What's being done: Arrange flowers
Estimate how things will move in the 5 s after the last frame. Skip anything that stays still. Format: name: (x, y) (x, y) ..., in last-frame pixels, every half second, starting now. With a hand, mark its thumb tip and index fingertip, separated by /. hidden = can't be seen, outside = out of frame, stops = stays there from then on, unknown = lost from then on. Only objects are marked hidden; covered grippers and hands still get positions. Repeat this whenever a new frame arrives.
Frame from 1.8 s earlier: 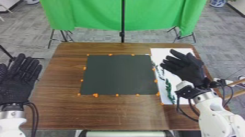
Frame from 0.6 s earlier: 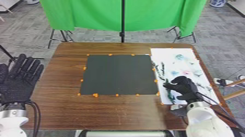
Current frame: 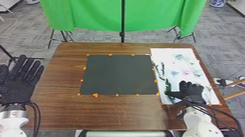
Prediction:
green leafy sprig: (169, 91) (169, 90) (169, 90) (169, 88) (156, 75) (137, 70) (119, 75) (104, 78) (101, 81) (98, 83) (97, 84)
left hand: (4, 66)/(23, 56) (5, 66)/(24, 56) (6, 67)/(25, 57) (6, 68)/(25, 58) (3, 68)/(22, 58) (5, 67)/(22, 58) (10, 67)/(27, 59) (14, 67)/(31, 59) (11, 68)/(28, 60) (9, 68)/(26, 60) (8, 69)/(25, 60)
right hand: (165, 92)/(181, 83) (166, 94)/(177, 84) (167, 95)/(172, 85) (168, 93)/(169, 85) (155, 80)/(154, 74) (136, 75)/(136, 68) (120, 77)/(120, 70) (106, 80)/(107, 72) (103, 83)/(106, 75) (101, 87)/(105, 78) (103, 85)/(108, 76)

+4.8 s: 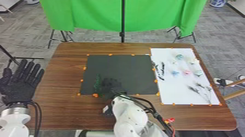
branched sprig with yellowish buds: (202, 92) (202, 92) (202, 92) (202, 92) (202, 92) (202, 92) (201, 89) (189, 83) (158, 80) (128, 77) (117, 81)
left hand: (7, 69)/(24, 60) (9, 69)/(25, 60) (10, 69)/(26, 61) (10, 69)/(27, 60) (7, 69)/(24, 60) (5, 71)/(22, 61) (6, 72)/(22, 62) (10, 71)/(26, 62) (19, 69)/(34, 61) (28, 66)/(43, 60) (37, 65)/(52, 59)
right hand: (99, 89)/(104, 80) (109, 79)/(115, 71) (119, 69)/(127, 61) (150, 68)/(155, 62) (198, 82)/(198, 77) (198, 89)/(201, 86) (198, 88)/(202, 84) (188, 83)/(190, 79) (159, 82)/(159, 78) (131, 80)/(128, 76) (119, 84)/(117, 80)

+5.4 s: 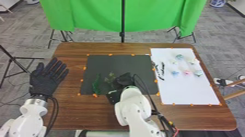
left hand: (41, 64)/(55, 58) (39, 63)/(54, 58) (32, 65)/(47, 59) (27, 66)/(42, 59) (28, 66)/(43, 60) (30, 66)/(45, 60) (29, 67)/(44, 61) (27, 68)/(42, 62) (25, 69)/(40, 62) stops
right hand: (116, 84)/(115, 80) (113, 86)/(111, 81) (110, 86)/(109, 81) (107, 82)/(105, 76) (106, 87)/(107, 80) (106, 92)/(109, 83) (106, 88)/(114, 80) (106, 88)/(114, 78) (112, 76)/(124, 66) (145, 62)/(156, 52) (154, 68)/(162, 57)

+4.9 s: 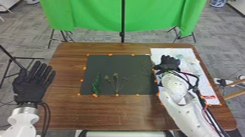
dark forked sprig: (158, 71) (158, 71) (156, 72) (152, 74) (148, 78) (145, 82) (142, 85) (141, 86) (140, 85) (138, 84) (136, 83)
left hand: (23, 69)/(39, 62) (26, 69)/(41, 62) (27, 70)/(42, 63) (27, 71)/(42, 65) (26, 72)/(41, 65) (25, 72)/(40, 66) (25, 73)/(40, 66) (25, 73)/(41, 67) stops
right hand: (154, 67)/(162, 57) (155, 69)/(161, 58) (155, 70)/(159, 59) (151, 71)/(155, 61) (146, 76)/(149, 65) (141, 81)/(142, 70) (139, 85)/(141, 73) (139, 88)/(143, 75) (137, 89)/(141, 78) (135, 91)/(137, 80) (133, 92)/(134, 82)

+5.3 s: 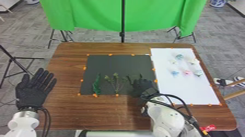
blue flower: (175, 73) (175, 73) (175, 73) hidden hidden hidden (141, 68) hidden hidden hidden hidden
left hand: (26, 75)/(41, 68) (27, 75)/(42, 69) (27, 75)/(42, 69) (26, 73)/(42, 67) (27, 70)/(43, 63) (25, 69)/(40, 62) (19, 70)/(34, 64) (22, 70)/(37, 63) (25, 67)/(40, 61) (28, 65)/(43, 58) (28, 65)/(43, 59)
right hand: (132, 92)/(135, 82) (135, 91)/(140, 80) (138, 88)/(144, 77) (163, 82)/(164, 74) (170, 80)/(169, 74) (157, 76)/(157, 70) (140, 70)/(139, 65) (105, 73)/(102, 66) (84, 78)/(80, 69) (88, 79)/(84, 70) (86, 79)/(83, 70)

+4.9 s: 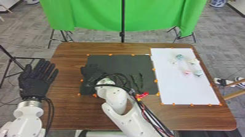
pink flower: (187, 72) (187, 72) (187, 72) (187, 72) (170, 67) (152, 61) (131, 58) (101, 64) (100, 68) (98, 70) (97, 71)
left hand: (28, 65)/(43, 59) (27, 67)/(42, 61) (27, 71)/(42, 65) (28, 72)/(43, 66) (30, 73)/(44, 67) (32, 74)/(46, 68) (34, 74)/(48, 68) (37, 71)/(51, 65) (40, 66)/(54, 61) (38, 63)/(52, 58) (35, 62)/(49, 56)
right hand: (86, 79)/(82, 70) (96, 68)/(95, 59) (134, 60)/(134, 52) (190, 79)/(184, 75) (172, 72)/(167, 67) (154, 65)/(150, 59) (133, 61)/(128, 54) (102, 67)/(98, 60) (100, 70)/(97, 61) (98, 71)/(96, 62) (97, 72)/(95, 62)

